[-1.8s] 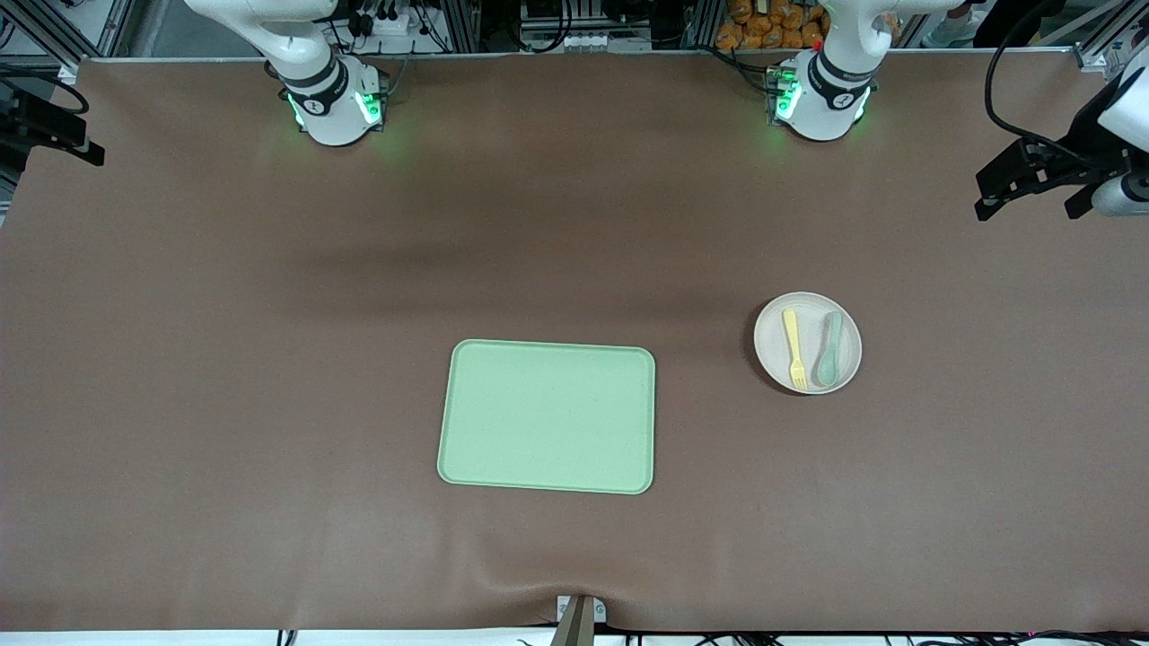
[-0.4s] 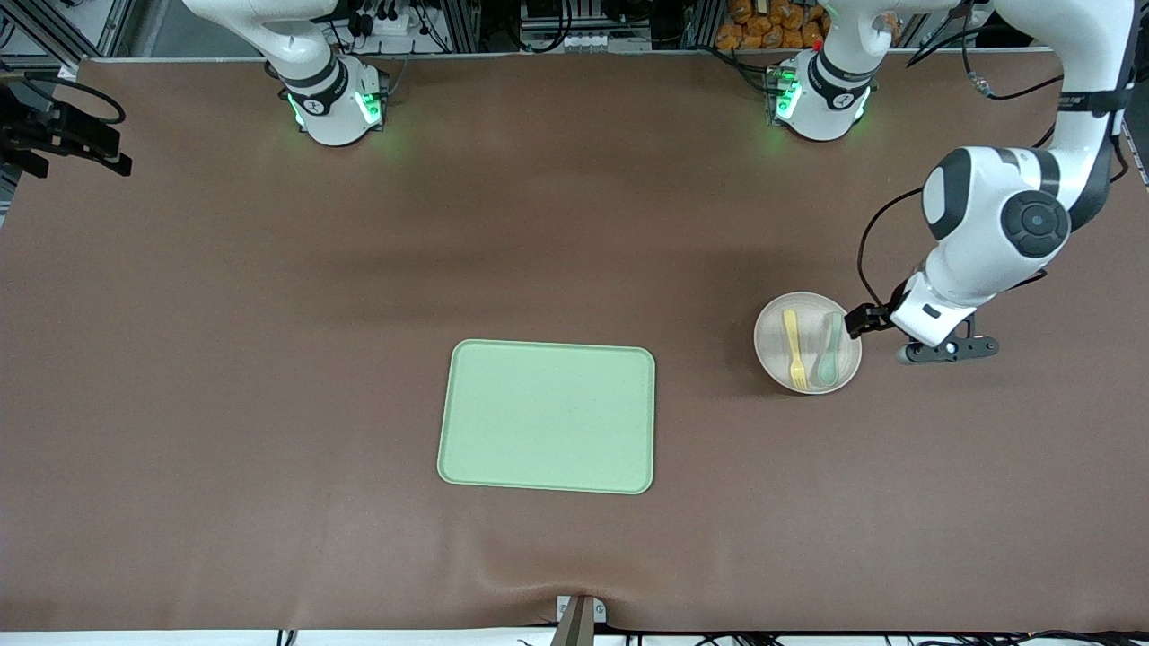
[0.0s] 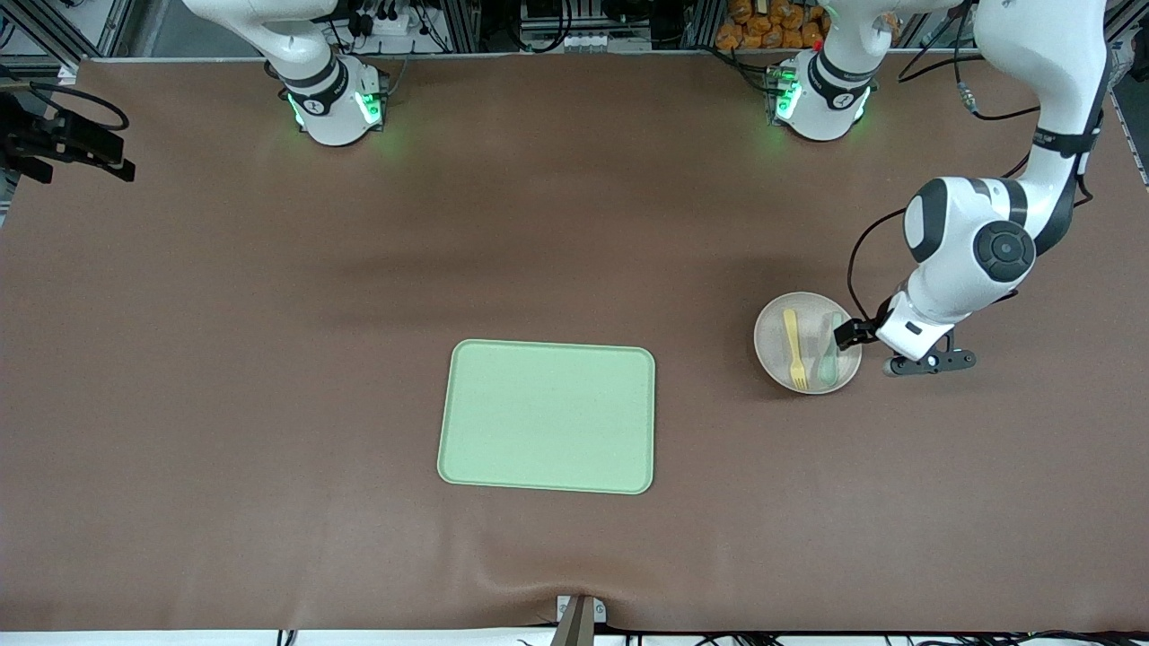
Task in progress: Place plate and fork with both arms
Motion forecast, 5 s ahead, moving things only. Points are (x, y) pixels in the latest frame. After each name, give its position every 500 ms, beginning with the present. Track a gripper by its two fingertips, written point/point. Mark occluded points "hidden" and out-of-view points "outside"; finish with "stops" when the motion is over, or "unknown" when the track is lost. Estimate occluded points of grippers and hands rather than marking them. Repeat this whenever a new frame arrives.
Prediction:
round beige plate: (808, 343) (808, 343) (808, 343) (805, 364) (777, 397) (711, 410) (643, 422) (585, 432) (581, 426) stops
yellow fork: (793, 348) (793, 348) (793, 348) (797, 371) (767, 407) (700, 421) (633, 433) (574, 442) (569, 437) stops
pale green spoon: (829, 350) (829, 350) (829, 350) (831, 364) (806, 393) (740, 406) (672, 417) (613, 426) (609, 420) stops
robot's left gripper: (843, 347)/(892, 341) (846, 353)/(886, 347) (841, 356)/(868, 352) (850, 362)/(857, 361) (833, 385)/(836, 385) (739, 406)/(742, 406) (643, 417)/(645, 416) (633, 418)/(635, 418) (625, 413)/(627, 412) (626, 412)/(629, 412) (613, 420)/(646, 413)
robot's right gripper: (53, 175)/(130, 173) (64, 180)/(140, 177) (70, 185)/(146, 181) (74, 185)/(149, 182) (77, 187)/(152, 182) (85, 187)/(160, 182) (86, 187)/(162, 182) (86, 187)/(162, 182) (93, 188)/(169, 181) (92, 190)/(168, 183) (92, 199)/(167, 193)

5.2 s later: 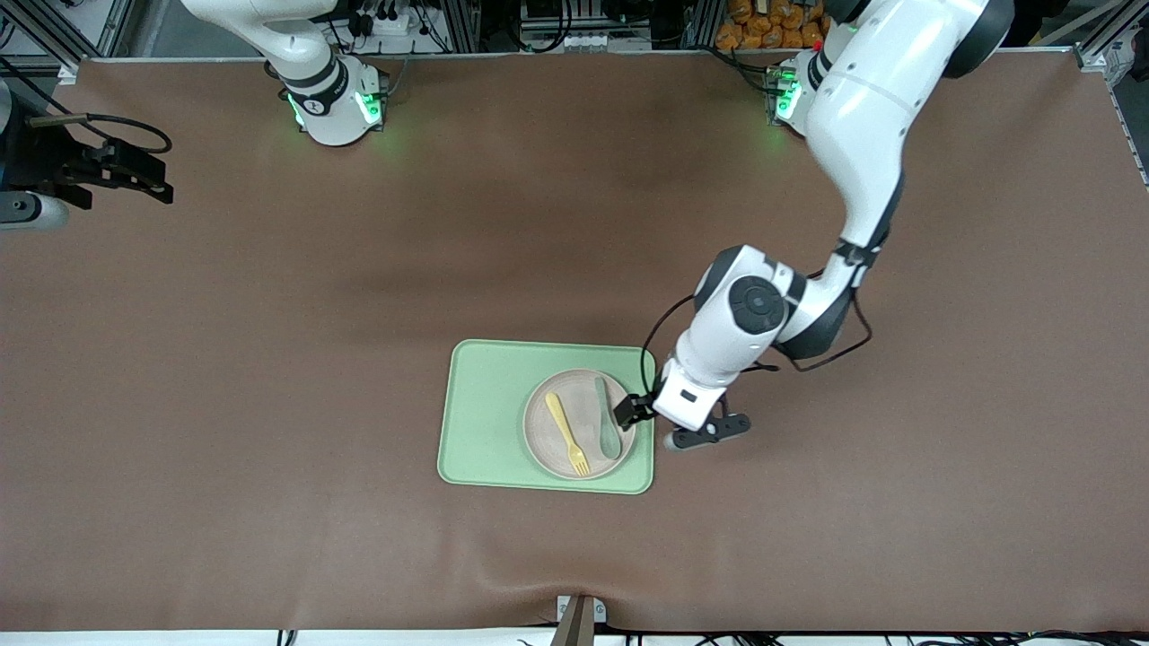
robot's left gripper: (624, 426)/(669, 415) (712, 422)/(763, 403) (855, 362)/(914, 340) (892, 310)/(955, 287) (897, 282)/(962, 259) (952, 263)/(1027, 251) (968, 255)/(1045, 247) stops
robot's right gripper: (93, 201)/(168, 195) (100, 200)/(174, 193) (176, 261)/(244, 251) (286, 309)/(345, 293) (378, 360)/(435, 336) (454, 420)/(505, 394) (516, 435)/(561, 407) (532, 427)/(576, 401) (536, 424)/(579, 399) stops

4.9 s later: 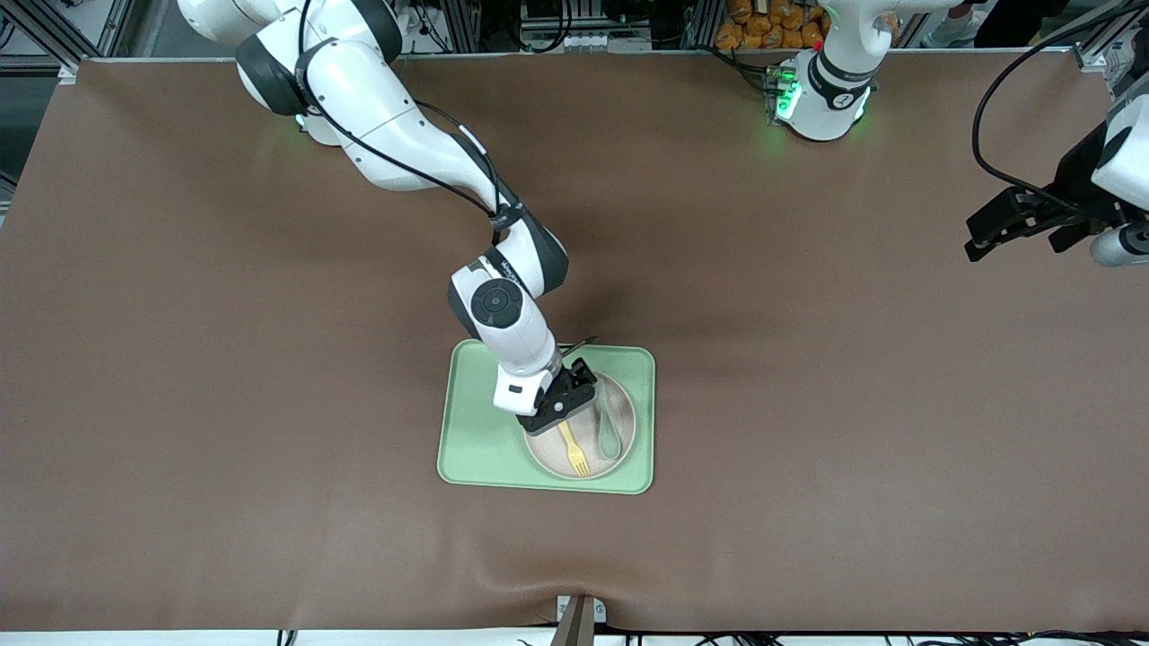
yellow fork: (567, 434) (568, 434) (567, 440) (526, 452) (485, 465) (464, 459) (467, 431) (469, 416) stops
robot's right gripper: (542, 422)/(584, 398) (549, 420)/(577, 404) (555, 419)/(566, 413) (559, 422)/(571, 416) (504, 438)/(518, 434) (422, 426)/(435, 425) (452, 394)/(464, 396) (469, 387)/(480, 389) (460, 393)/(484, 396) (375, 396)/(423, 404) (222, 362)/(273, 368)

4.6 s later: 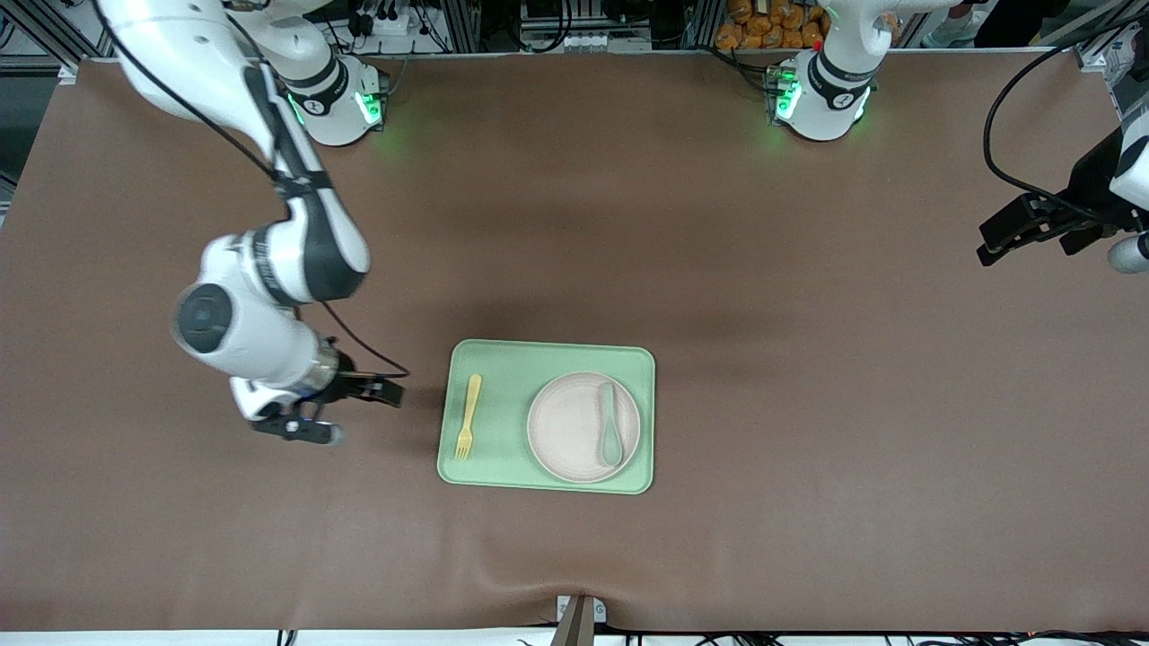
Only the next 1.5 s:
robot's right gripper: (349, 394)/(397, 402) (186, 347)/(239, 353) (71, 241)/(138, 246) (64, 232)/(135, 234)

